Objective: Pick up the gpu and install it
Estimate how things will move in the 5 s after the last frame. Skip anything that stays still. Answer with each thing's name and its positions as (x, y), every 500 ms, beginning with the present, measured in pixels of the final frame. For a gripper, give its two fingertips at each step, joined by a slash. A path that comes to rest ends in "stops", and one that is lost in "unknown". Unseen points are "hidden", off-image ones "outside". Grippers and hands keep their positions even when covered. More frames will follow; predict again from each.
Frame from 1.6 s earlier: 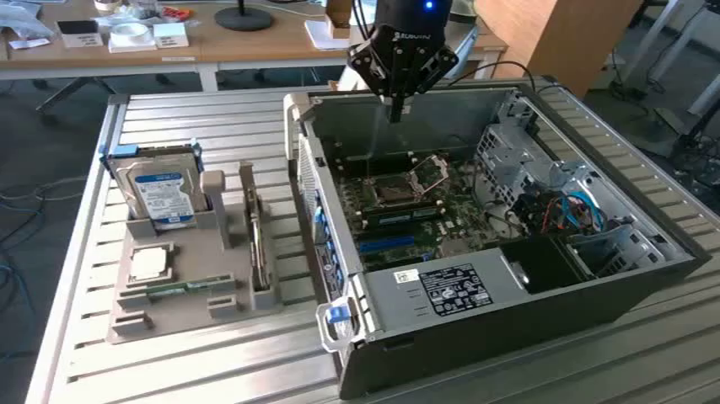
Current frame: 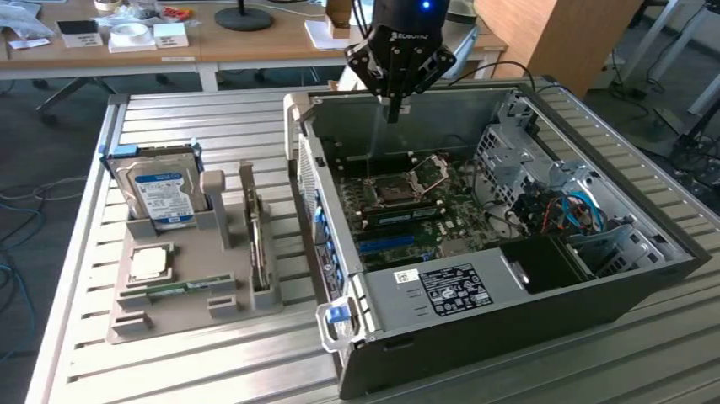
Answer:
gripper: (390, 119)/(390, 119) (384, 119)/(383, 119) (375, 120)/(375, 120) (365, 121)/(365, 121) (354, 121)/(354, 121) (344, 121)/(344, 121) (334, 121)/(334, 121) (322, 122)/(322, 122) (307, 122)/(306, 122) (290, 123)/(289, 123) (274, 124)/(273, 124)

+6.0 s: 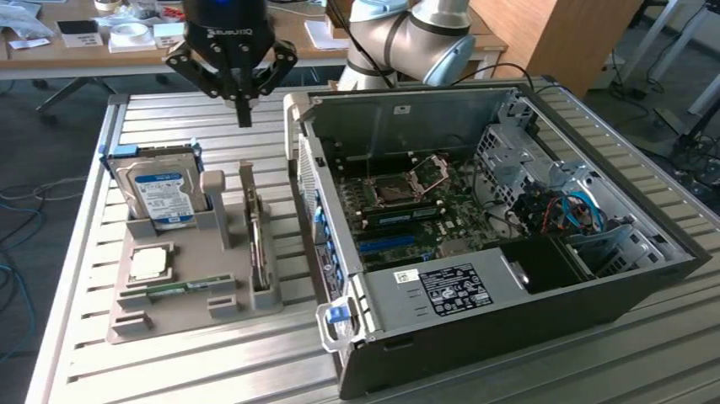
gripper: (247, 126)/(246, 126) (243, 126)/(243, 126) (242, 128)/(242, 128) (242, 134)/(242, 134) (242, 141)/(241, 141) (241, 147)/(240, 147) (241, 152)/(240, 152) (241, 157)/(241, 158) stops

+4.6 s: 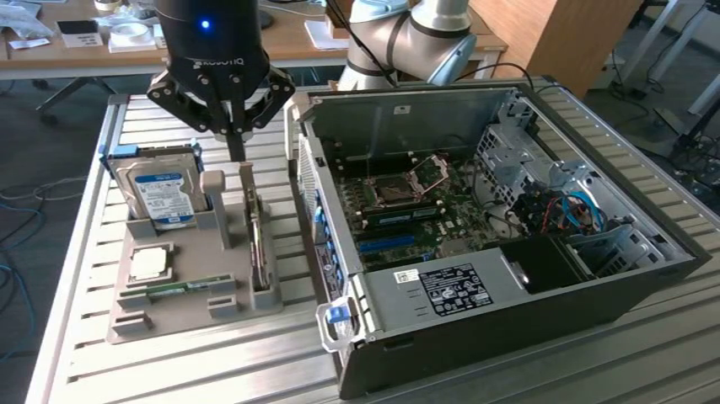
gripper: (240, 160)/(240, 160) (240, 161)/(239, 161) (239, 161)/(239, 161) (239, 161)/(239, 161) (243, 161)/(236, 161) (251, 160)/(227, 162) (254, 159)/(224, 162) (254, 160)/(224, 163) stops

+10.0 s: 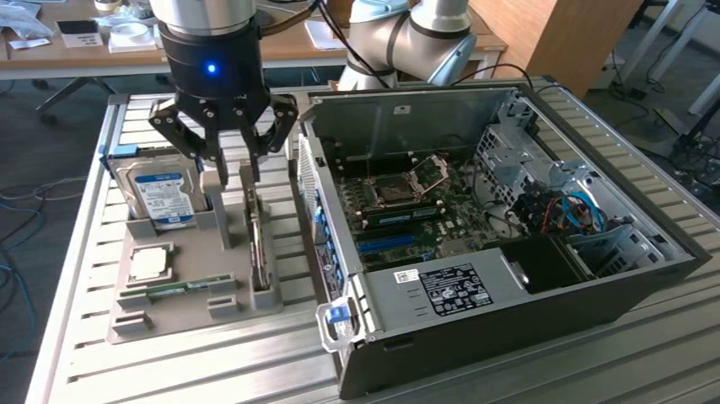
gripper: (257, 180)/(228, 183) (258, 185)/(230, 188) (258, 187)/(230, 190) (258, 189)/(230, 192) (258, 189)/(231, 192) (259, 192)/(231, 195) (259, 193)/(231, 196) (259, 195)/(232, 198) (260, 200)/(233, 203) (260, 203)/(234, 206) (261, 207)/(235, 210)

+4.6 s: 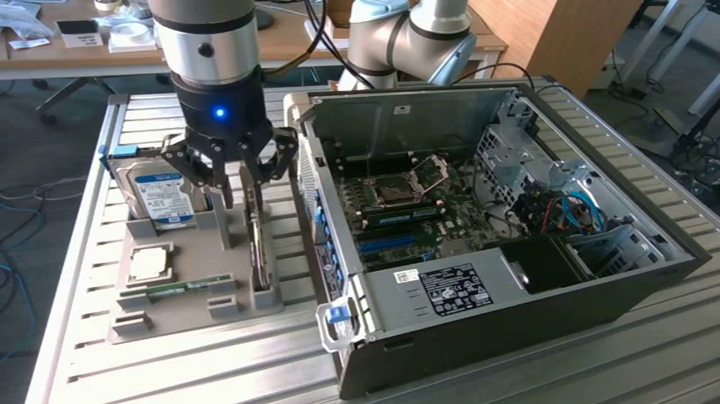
gripper: (260, 204)/(234, 206) (261, 208)/(235, 211) (262, 213)/(236, 216) (262, 217)/(237, 220) (264, 218)/(238, 221) (264, 221)/(239, 224) (265, 223)/(240, 226) (266, 224)/(241, 227) (267, 227)/(242, 230) stops

